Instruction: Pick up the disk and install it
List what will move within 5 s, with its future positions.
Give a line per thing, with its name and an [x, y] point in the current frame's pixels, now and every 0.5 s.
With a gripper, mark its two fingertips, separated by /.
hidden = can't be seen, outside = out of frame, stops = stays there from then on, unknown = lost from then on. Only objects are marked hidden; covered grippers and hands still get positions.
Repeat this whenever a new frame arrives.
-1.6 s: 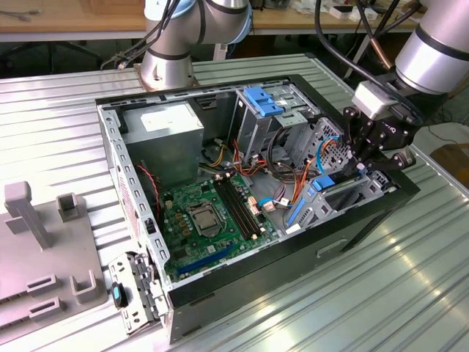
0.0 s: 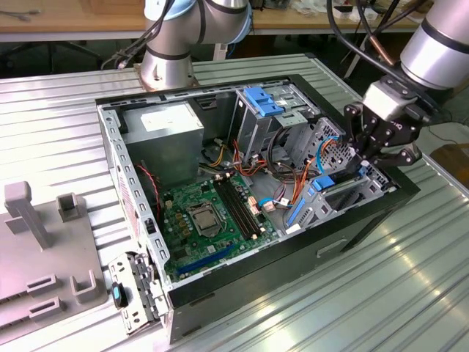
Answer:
black power connector with red and orange wires: [353, 167] [359, 159] [364, 151] [366, 148] [365, 147] [362, 145] [361, 144] stops
gripper: [355, 165]/[356, 166] [364, 162]/[364, 162] [370, 152]/[370, 152] [368, 149]/[368, 149] [366, 147]/[367, 148] [364, 145]/[364, 145] [363, 142]/[363, 142] [362, 141]/[363, 141] [363, 140]/[363, 141] stops

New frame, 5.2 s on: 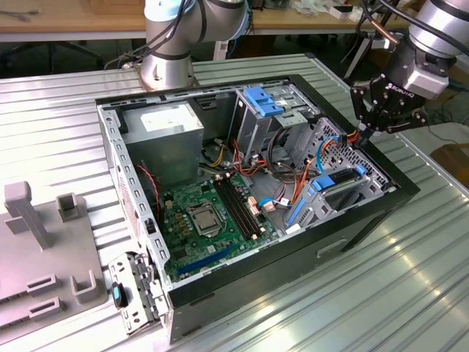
black power connector with red and orange wires: [362, 140] [362, 139] [363, 138] [363, 137] [364, 135] [365, 133] [364, 132] [363, 131] stops
gripper: [362, 137]/[363, 137] [363, 135]/[363, 135] [363, 133]/[363, 133] [362, 132]/[363, 133] [364, 132]/[364, 132] [365, 131]/[366, 131] [364, 130]/[365, 130] [364, 129]/[364, 130] [361, 129]/[364, 129] stops

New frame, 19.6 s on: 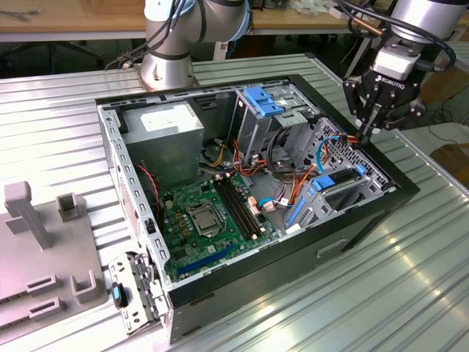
black power connector with red and orange wires: [361, 141] [361, 142] [361, 143] [361, 144] [359, 144] [357, 143] [355, 143] [353, 142] [353, 144] [355, 147] [355, 150]
gripper: [362, 136]/[365, 137] [364, 139]/[367, 140] [362, 140]/[366, 141] [362, 141]/[365, 142] [361, 141]/[365, 143] [359, 142]/[362, 144] [358, 143]/[361, 146] [355, 142]/[358, 144] [354, 141]/[357, 143] [357, 144]/[360, 147] [357, 146]/[360, 148]

